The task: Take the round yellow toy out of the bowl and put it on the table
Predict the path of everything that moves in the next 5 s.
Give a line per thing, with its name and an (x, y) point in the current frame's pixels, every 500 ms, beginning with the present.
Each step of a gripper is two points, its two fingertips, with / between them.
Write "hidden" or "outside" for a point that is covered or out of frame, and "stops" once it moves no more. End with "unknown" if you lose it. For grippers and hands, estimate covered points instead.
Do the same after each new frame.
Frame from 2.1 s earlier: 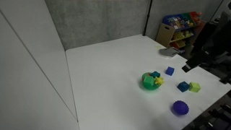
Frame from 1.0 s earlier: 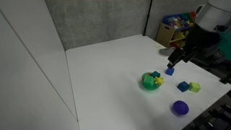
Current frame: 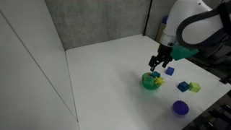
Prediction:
yellow spiky round toy: (159, 81) (159, 81) (159, 81) (159, 81) (159, 81) (159, 81) (159, 81) (157, 77) (159, 68) (165, 61) (171, 61)
gripper: (164, 68)/(153, 71) (164, 74)/(154, 78) (162, 74)/(153, 77) (163, 73)/(154, 77) (164, 74)/(156, 79) (164, 77)/(157, 83) (163, 80)/(159, 84) (161, 77)/(158, 79) (162, 67)/(158, 69) (169, 60)/(165, 61) (175, 61)/(171, 63)

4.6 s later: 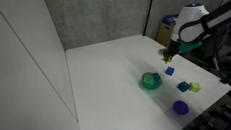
yellow spiky round toy: (167, 60) (172, 61) (177, 62) (177, 64) (175, 65) (174, 65) (174, 64) (174, 65) (168, 64) (162, 63) (162, 63)
gripper: (170, 59)/(166, 61) (176, 62)/(172, 63) (181, 62)/(177, 63) (180, 63)/(176, 65) (177, 66)/(173, 67) (177, 64)/(174, 65) (176, 64)/(172, 65) (177, 65)/(174, 66) (178, 63)/(170, 66) (172, 55)/(162, 58) (174, 49)/(163, 52)

